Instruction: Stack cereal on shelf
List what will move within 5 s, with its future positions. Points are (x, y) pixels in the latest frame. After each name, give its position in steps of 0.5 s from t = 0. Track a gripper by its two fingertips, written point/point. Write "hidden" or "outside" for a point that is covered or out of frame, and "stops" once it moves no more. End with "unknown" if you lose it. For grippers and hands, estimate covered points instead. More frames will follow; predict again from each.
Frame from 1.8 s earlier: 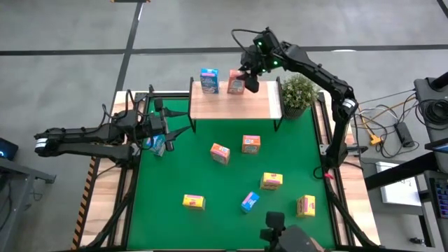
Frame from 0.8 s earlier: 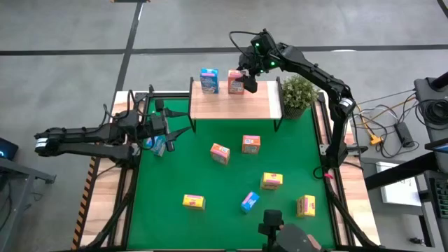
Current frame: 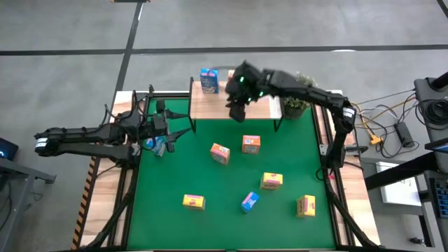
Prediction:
robot's right gripper: (227, 105)/(228, 101) (230, 99)/(230, 99) (231, 93)/(231, 93) (229, 90)/(229, 90) (230, 87)/(230, 87) (234, 91)/(234, 91) (238, 90)/(238, 90) (236, 89)/(236, 89) (233, 92)/(233, 92) (215, 99)/(215, 99) (207, 99)/(207, 99)

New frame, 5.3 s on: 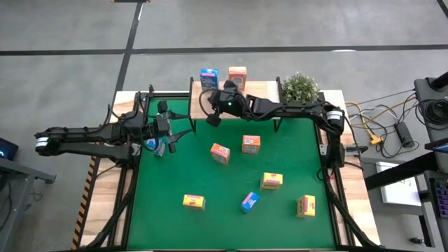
robot's left gripper: (191, 117)/(193, 128) (191, 117)/(193, 128) (191, 117)/(193, 128) (191, 117)/(193, 128) (191, 117)/(193, 128) (193, 117)/(195, 128) (207, 111)/(210, 121) (211, 93)/(212, 95) (214, 91)/(214, 92) stops
robot's right gripper: (208, 99)/(208, 99) (207, 99)/(207, 99) (208, 93)/(208, 93) (210, 91)/(210, 91) (210, 96)/(210, 96) (217, 104)/(217, 104) (227, 108)/(227, 108) (240, 107)/(240, 107) (244, 104)/(244, 104) stops

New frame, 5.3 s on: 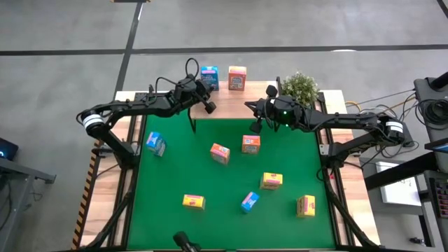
robot's left gripper: (213, 88)/(213, 88) (212, 93)/(212, 93) (210, 124)/(210, 124) (204, 119)/(204, 119) stops
robot's right gripper: (244, 103)/(244, 103) (245, 106)/(245, 106) (244, 108)/(244, 108) (245, 92)/(245, 92) (239, 84)/(239, 84) (240, 88)/(240, 88) (233, 92)/(233, 92) (232, 90)/(232, 90) (232, 87)/(232, 87) (231, 98)/(231, 98) (240, 133)/(240, 133)

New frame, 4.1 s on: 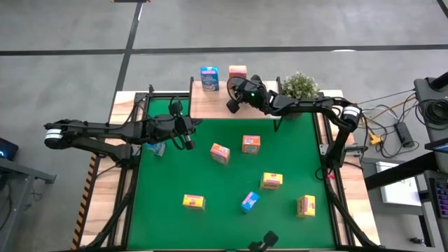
yellow cereal box: (271, 181) (271, 181) (271, 181) (271, 181) (271, 182) (271, 182) (271, 181) (270, 178) (270, 175) (267, 156) (263, 125)
robot's right gripper: (232, 87)/(232, 87) (232, 104)/(232, 104) (241, 139)/(241, 139) (263, 166)/(263, 165) (269, 180)/(270, 170) (273, 186)/(275, 172) (274, 185)/(275, 174) (273, 184)/(274, 176) (275, 182)/(276, 175) (266, 158)/(268, 152) (264, 112)/(266, 106)

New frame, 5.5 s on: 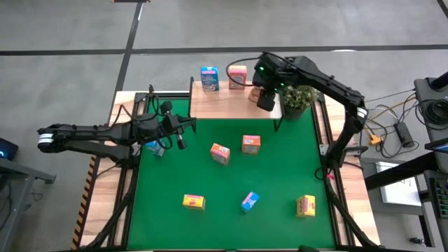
yellow cereal box: (259, 94) (256, 91) (256, 89) (257, 87) (257, 86) (257, 86) (259, 84) (260, 83) (261, 81) stops
robot's right gripper: (261, 94)/(263, 89) (256, 94)/(258, 86) (254, 87)/(258, 78) (249, 103)/(250, 100) (250, 101)/(250, 101) (255, 96)/(256, 96) (251, 97)/(251, 97) (252, 90)/(252, 90) (253, 88)/(254, 88) (257, 91)/(257, 90) (259, 89)/(259, 89)

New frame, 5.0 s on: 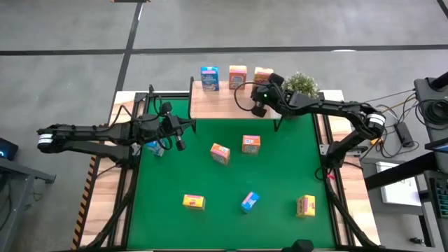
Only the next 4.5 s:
robot's left gripper: (194, 121)/(194, 121) (194, 121)/(194, 121) (194, 121)/(194, 121) (198, 134)/(198, 134) (161, 143)/(161, 143) (150, 142)/(152, 143) (147, 138)/(157, 142) (151, 138)/(161, 142) (153, 139)/(160, 142) (160, 139)/(164, 142)
robot's right gripper: (259, 89)/(259, 89) (259, 89)/(259, 89) (250, 105)/(250, 105) (243, 127)/(243, 127) (242, 131)/(242, 131) (241, 130)/(242, 130) (247, 130)/(247, 130) (247, 133)/(247, 133) stops

